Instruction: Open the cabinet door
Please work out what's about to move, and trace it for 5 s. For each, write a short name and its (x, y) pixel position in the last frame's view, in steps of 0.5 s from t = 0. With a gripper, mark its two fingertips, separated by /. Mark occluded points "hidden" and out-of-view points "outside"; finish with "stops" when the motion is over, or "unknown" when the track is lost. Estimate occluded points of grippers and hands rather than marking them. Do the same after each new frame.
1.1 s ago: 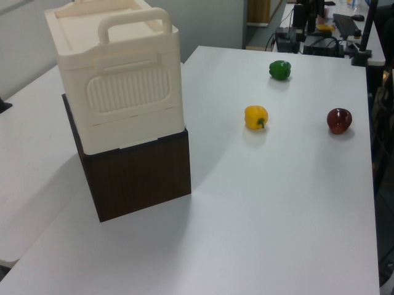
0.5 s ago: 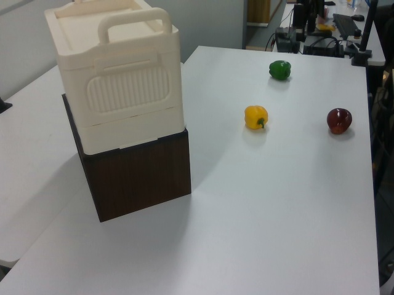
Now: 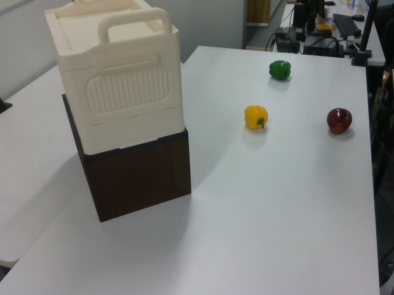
gripper: (311, 32)/(301, 41) (305, 33)/(299, 41) (279, 37)/(278, 43) (241, 45)/(245, 54) (213, 49)/(218, 60) (190, 73)/(192, 79) (184, 77)/(186, 83) (181, 76)/(183, 81) (179, 80)/(180, 82) (180, 80)/(180, 82) (203, 73)/(204, 75)

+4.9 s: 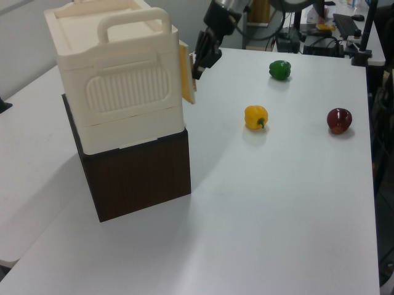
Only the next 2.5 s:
cream plastic cabinet door: (170, 60) (188, 50) (187, 41) (183, 34) (178, 32) (179, 33)
gripper: (195, 75)/(196, 77) (236, 60)/(237, 65) (270, 39)/(265, 50) (290, 28)/(281, 38) (307, 22)/(299, 32) (316, 22)/(309, 32)

